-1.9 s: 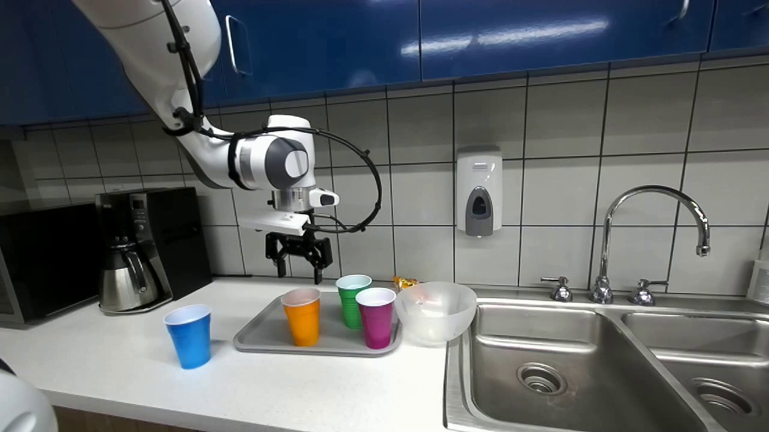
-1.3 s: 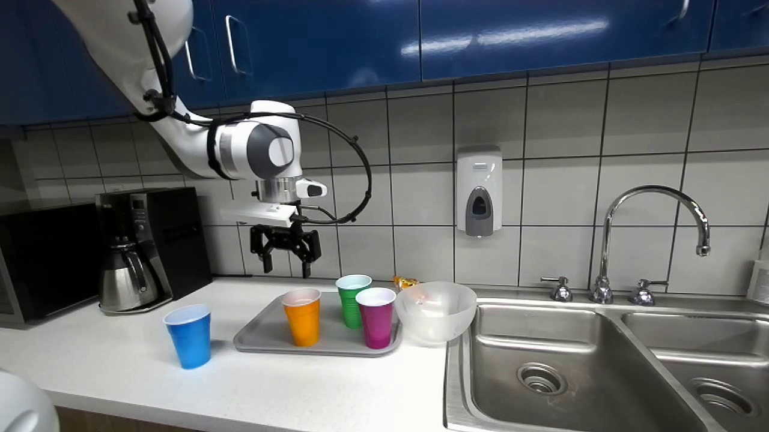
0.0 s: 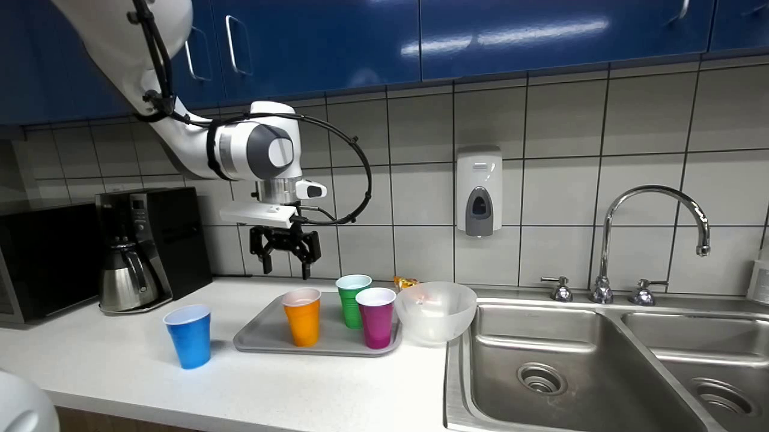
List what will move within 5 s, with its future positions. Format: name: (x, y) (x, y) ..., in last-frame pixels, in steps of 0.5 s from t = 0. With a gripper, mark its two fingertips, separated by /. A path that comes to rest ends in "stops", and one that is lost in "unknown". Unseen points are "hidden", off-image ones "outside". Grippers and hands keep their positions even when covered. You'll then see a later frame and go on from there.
gripper: (306, 278)/(270, 274) (306, 278)/(270, 274) (306, 277)/(269, 275) (287, 283)/(249, 284) (266, 285)/(226, 287) (250, 291)/(210, 294) (236, 301)/(197, 302) (230, 308)/(193, 308) (230, 313)/(194, 313) (231, 320)/(195, 319) (233, 320)/(198, 320)

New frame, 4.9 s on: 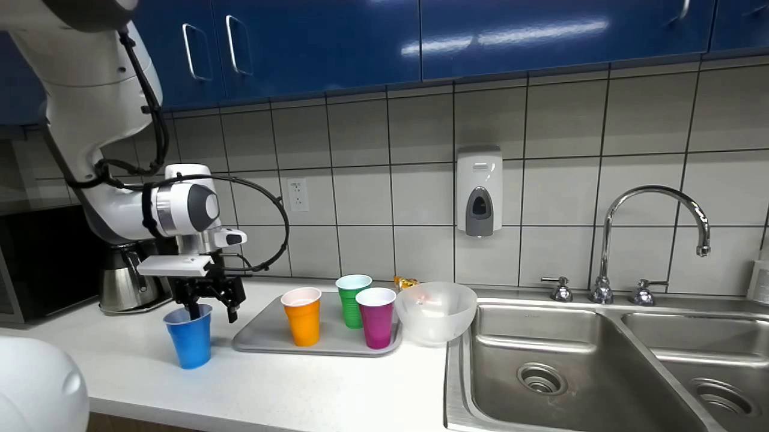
blue plastic cup: (190, 336) (190, 336) (196, 333) (199, 331) (199, 322) (204, 307) (225, 287) (247, 279) (264, 283) (276, 289) (280, 292)
gripper: (234, 320)/(198, 320) (228, 323)/(205, 324) (217, 324)/(215, 324) (217, 321)/(215, 321) (216, 313)/(214, 313) (220, 299)/(218, 299) (241, 279)/(239, 279) (261, 272)/(260, 272) (277, 278)/(276, 278) (291, 280)/(290, 280) (296, 283)/(295, 283)

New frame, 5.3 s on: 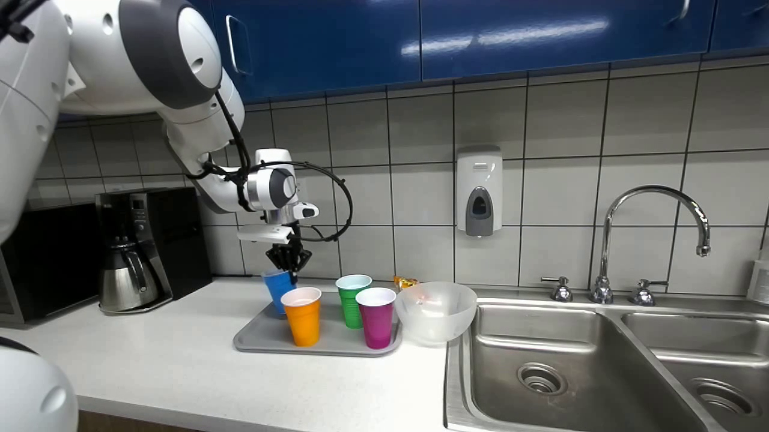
gripper: (295, 283)/(293, 283) (296, 287)/(294, 287) (301, 288)/(291, 288) (307, 288)/(280, 287) (312, 284)/(282, 283) (307, 268)/(275, 267) (303, 263)/(271, 263) (300, 262)/(266, 262) (297, 265)/(260, 266) stops

